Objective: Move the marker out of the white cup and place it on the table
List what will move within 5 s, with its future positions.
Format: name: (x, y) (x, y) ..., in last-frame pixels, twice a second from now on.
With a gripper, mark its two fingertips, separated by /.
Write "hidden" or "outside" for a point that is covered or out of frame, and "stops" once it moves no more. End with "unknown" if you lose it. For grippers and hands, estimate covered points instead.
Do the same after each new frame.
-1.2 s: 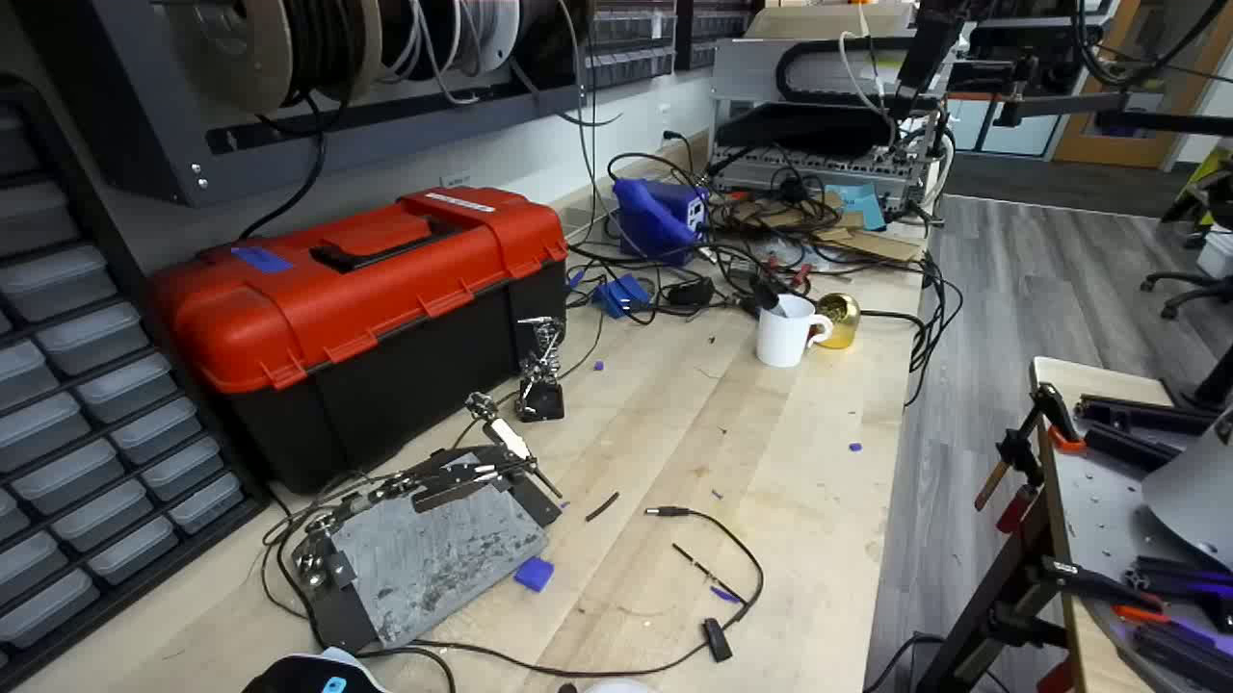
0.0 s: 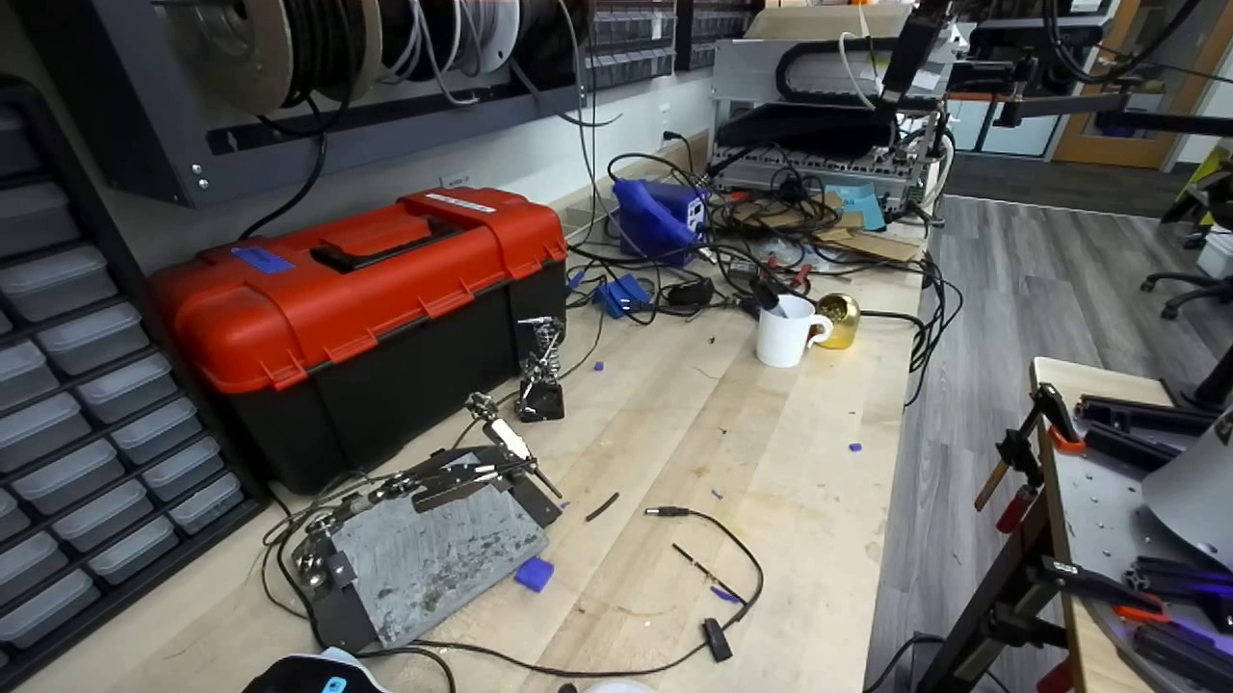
black robot gripper: (880, 108)/(896, 112) (838, 154)/(856, 156) (800, 197)/(818, 199) (787, 219)/(798, 235) (776, 241)/(785, 261) (770, 260)/(778, 282) (762, 282)/(770, 305) (761, 291)/(769, 314) (761, 291)/(768, 311) (761, 289)/(766, 305) (761, 287)/(765, 299)

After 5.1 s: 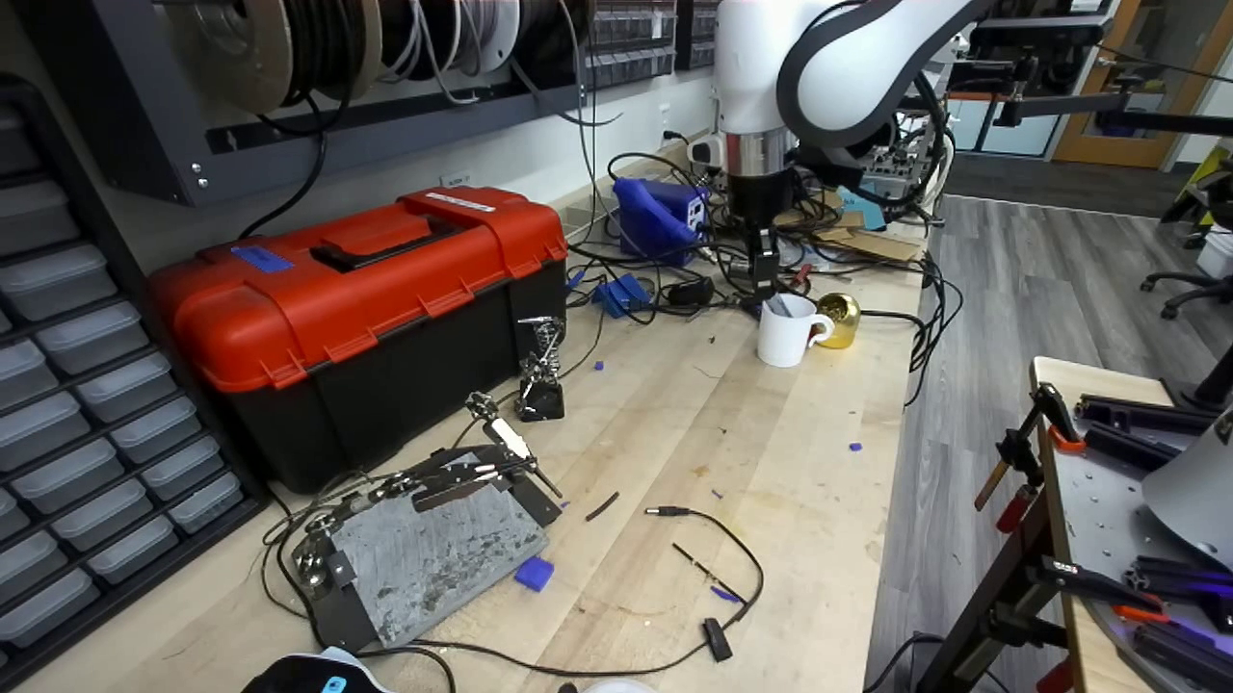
gray marker with black cap: (778, 310) (777, 271) (776, 231) (773, 195) (753, 243) (746, 304) (745, 341) (744, 368) (740, 393) (729, 414) (717, 435)
black robot gripper: (761, 287)/(765, 298) (758, 247)/(764, 258) (756, 208)/(762, 218) (752, 172)/(760, 182) (730, 214)/(735, 226) (723, 274)/(727, 288) (721, 313)/(725, 327) (720, 341)/(724, 355) (717, 359)/(722, 373) (713, 346)/(721, 365) (708, 334)/(719, 357)

